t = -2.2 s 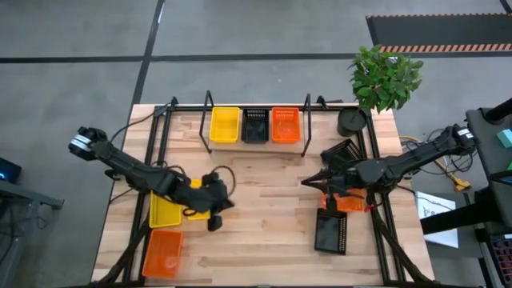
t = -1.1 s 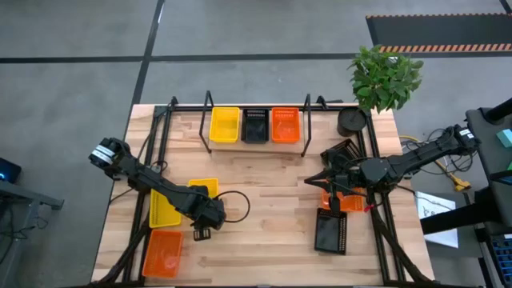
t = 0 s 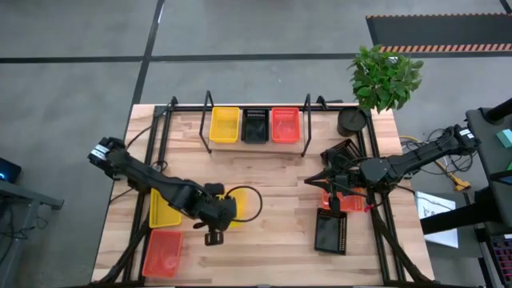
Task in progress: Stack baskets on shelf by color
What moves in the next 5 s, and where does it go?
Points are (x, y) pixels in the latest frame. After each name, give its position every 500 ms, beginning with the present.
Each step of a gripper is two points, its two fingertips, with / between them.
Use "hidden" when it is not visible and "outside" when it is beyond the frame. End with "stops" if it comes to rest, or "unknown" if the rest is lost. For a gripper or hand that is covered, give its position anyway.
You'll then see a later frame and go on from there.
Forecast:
yellow basket: (232, 207) (249, 162) (236, 121) (232, 116) (230, 119) (229, 119) (228, 118) (226, 118) (225, 119) (226, 124) (226, 124)
robot's left gripper: (228, 221)/(228, 221) (240, 178)/(240, 178) (234, 136)/(234, 136) (231, 128)/(231, 128) (230, 132)/(230, 132) (229, 132)/(229, 132) (228, 130)/(228, 130) (227, 130)/(227, 130) (226, 131)/(226, 131) (226, 131)/(226, 132) (225, 136)/(225, 138)

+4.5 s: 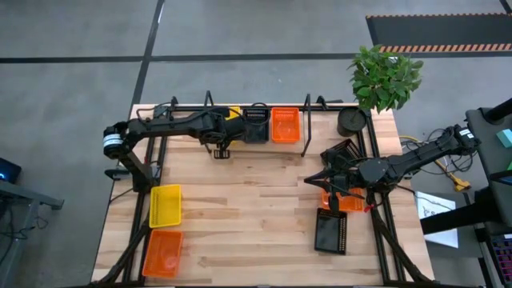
black basket: (330, 232) (330, 232) (330, 232) (330, 232) (330, 232) (330, 232) (330, 232) (329, 232) (328, 232) (306, 216) (284, 190)
robot's left gripper: (226, 131)/(226, 132) (225, 136)/(225, 138) (234, 149)/(234, 151) (250, 184)/(249, 186) (243, 179)/(243, 181) (243, 178)/(243, 181) (243, 178)/(243, 180) (243, 178)/(243, 180) (242, 176)/(242, 179) (230, 167)/(230, 170) (221, 164)/(222, 167)
robot's right gripper: (304, 181)/(304, 181) (304, 181)/(304, 181) (304, 181)/(304, 181) (303, 183)/(303, 182) (299, 209)/(299, 209) (325, 238)/(325, 238) (330, 257)/(330, 250) (330, 258)/(330, 250) (328, 254)/(328, 253) (313, 249)/(313, 249) (283, 206)/(283, 206)

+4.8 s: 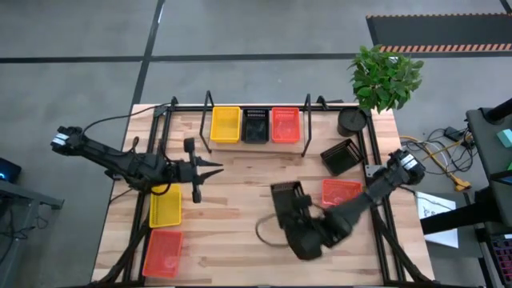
black basket: (290, 204) (275, 170) (260, 136) (254, 123) stops
robot's right gripper: (294, 227)/(294, 227) (272, 171)/(272, 171) (261, 146)/(261, 146) (253, 136)/(253, 136) (255, 138)/(255, 138) (255, 139)/(255, 139) (255, 141)/(255, 137) (254, 138)/(254, 133) (250, 136)/(250, 135) (247, 136)/(247, 136) (242, 157)/(242, 157)

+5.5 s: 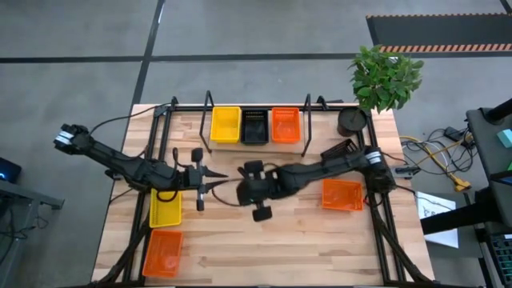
yellow basket: (166, 206) (166, 206) (166, 206) (166, 206) (166, 206) (166, 206) (166, 205) (170, 204) (176, 203) (205, 198) (226, 161)
robot's left gripper: (228, 177)/(228, 179) (231, 180)/(231, 182) (236, 202)/(236, 204) (212, 219)/(213, 221) (177, 229)/(177, 232) (171, 222)/(171, 230) (168, 217)/(169, 226) (169, 222)/(169, 223) (177, 221)/(177, 221) (201, 214)/(201, 214) (223, 181)/(223, 181)
robot's right gripper: (246, 190)/(246, 190) (251, 191)/(251, 191) (271, 195)/(271, 195) (274, 195)/(274, 194) (274, 195)/(274, 195) (274, 195)/(274, 195) (274, 195)/(274, 195) (274, 195)/(274, 195) (275, 195)/(275, 195) (275, 193)/(275, 193) (280, 188)/(280, 188)

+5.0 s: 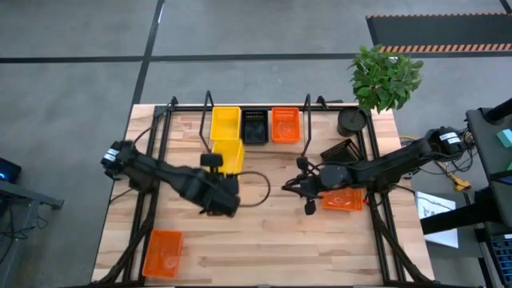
yellow basket: (226, 161) (226, 133) (226, 117) (225, 119) (226, 120) stops
robot's left gripper: (223, 181)/(223, 181) (226, 144)/(226, 144) (225, 132)/(225, 132) (225, 133)/(225, 133) (226, 133)/(226, 133) (227, 134)/(227, 134) (227, 132)/(227, 136) (235, 146)/(234, 151) (256, 195)/(254, 200) (255, 200)/(254, 205) (244, 174)/(244, 179)
robot's right gripper: (280, 188)/(280, 188) (288, 186)/(288, 185) (289, 186)/(289, 186) (289, 186)/(289, 186) (289, 186)/(289, 186) (289, 186)/(289, 186) (289, 186)/(289, 186) (289, 186)/(289, 186) (289, 186)/(289, 186) (292, 197)/(292, 193) (309, 194)/(311, 190)

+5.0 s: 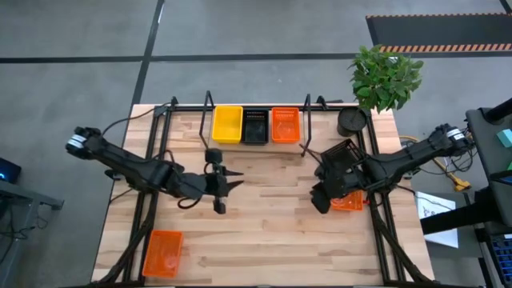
orange basket: (342, 195) (342, 195) (342, 195) (342, 195) (336, 196) (322, 191) (302, 167) (282, 143) (275, 123) (282, 115) (284, 117)
robot's left gripper: (244, 174)/(244, 179) (236, 171)/(237, 176) stops
robot's right gripper: (309, 194)/(311, 190) (323, 192)/(327, 188) (320, 201)/(327, 195) (317, 204)/(324, 199) (319, 207)/(322, 205) (315, 217)/(315, 217) (292, 216)/(292, 216) (282, 174)/(282, 174) (288, 136)/(288, 136) (293, 131)/(293, 131) (294, 133)/(294, 133)

